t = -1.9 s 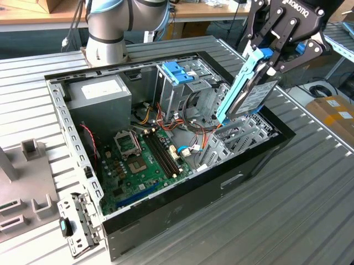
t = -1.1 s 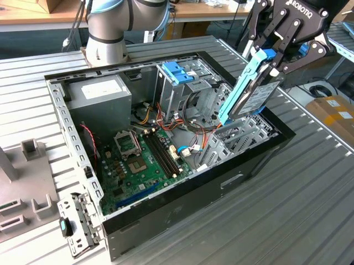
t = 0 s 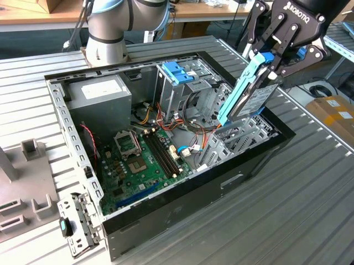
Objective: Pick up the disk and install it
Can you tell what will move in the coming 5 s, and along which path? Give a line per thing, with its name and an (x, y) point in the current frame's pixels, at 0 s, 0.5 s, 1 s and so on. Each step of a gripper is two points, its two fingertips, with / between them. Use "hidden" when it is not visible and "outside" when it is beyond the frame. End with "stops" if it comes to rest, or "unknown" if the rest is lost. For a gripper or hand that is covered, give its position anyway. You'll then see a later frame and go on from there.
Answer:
hard disk in blue caddy: (259, 87) (259, 90) (259, 93) (258, 96) (257, 98) (257, 100) (256, 102) (256, 103) (255, 105) stops
gripper: (250, 74)/(261, 85) (250, 76)/(261, 87) (251, 79)/(262, 90) (251, 83)/(262, 94) (250, 86)/(260, 97) (249, 88)/(259, 99) (249, 90)/(259, 101) (248, 92)/(258, 102) (248, 93)/(258, 104) stops

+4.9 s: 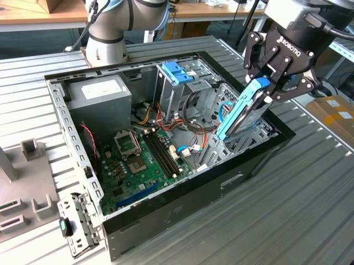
hard disk in blue caddy: (254, 107) (254, 108) (253, 109) (253, 109) (252, 110) (251, 111) (251, 111) (250, 112) stops
gripper: (248, 95)/(258, 106) (248, 97)/(258, 107) (248, 98)/(257, 108) (247, 99)/(256, 110) (246, 101)/(255, 111) (245, 103)/(254, 113) (244, 104)/(253, 114) (244, 105)/(253, 115) (243, 106)/(252, 116) stops

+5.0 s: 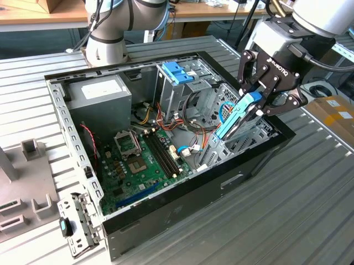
hard disk in blue caddy: (249, 114) (247, 116) (245, 118) (244, 119) (240, 124) (236, 129) (232, 135) (228, 140) stops
gripper: (242, 108)/(251, 118) (242, 108)/(251, 118) (241, 107)/(252, 119) (241, 107)/(252, 119) (239, 104)/(255, 121) (240, 102)/(256, 120) (240, 101)/(257, 119) (241, 101)/(257, 119) (240, 101)/(257, 119) (240, 102)/(256, 120) (241, 107)/(252, 119)

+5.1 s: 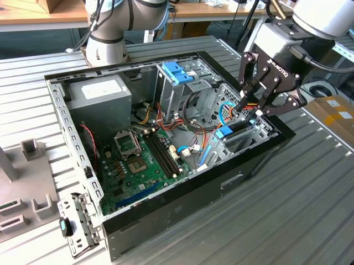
gripper: (242, 108)/(252, 119) (242, 123)/(242, 123) (241, 126)/(241, 126) (243, 123)/(243, 123) (247, 117)/(247, 117) (249, 113)/(250, 113) (253, 107)/(253, 107) (253, 106)/(253, 106) (252, 105)/(254, 108) (249, 101)/(259, 112) (248, 99)/(260, 112)

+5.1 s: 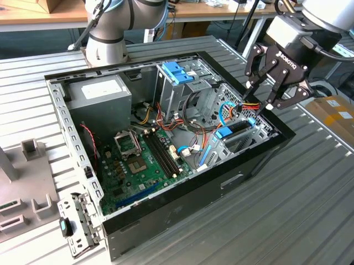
gripper: (248, 99)/(260, 112) (248, 98)/(260, 111) (248, 98)/(261, 111) (249, 98)/(263, 110) (252, 98)/(266, 110) (253, 99)/(268, 110) (253, 101)/(269, 111) (253, 102)/(268, 112) (252, 104)/(267, 113) (252, 105)/(267, 114) (253, 106)/(268, 115)

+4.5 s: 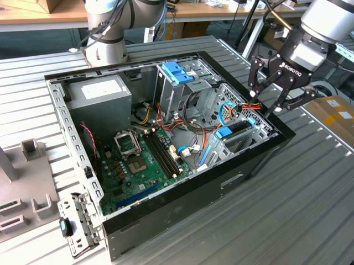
gripper: (252, 105)/(267, 114) (253, 106)/(268, 115) (255, 106)/(270, 114) (256, 107)/(271, 114) (257, 108)/(272, 113) (258, 107)/(273, 112) (258, 106)/(273, 111) (257, 103)/(271, 108) stops

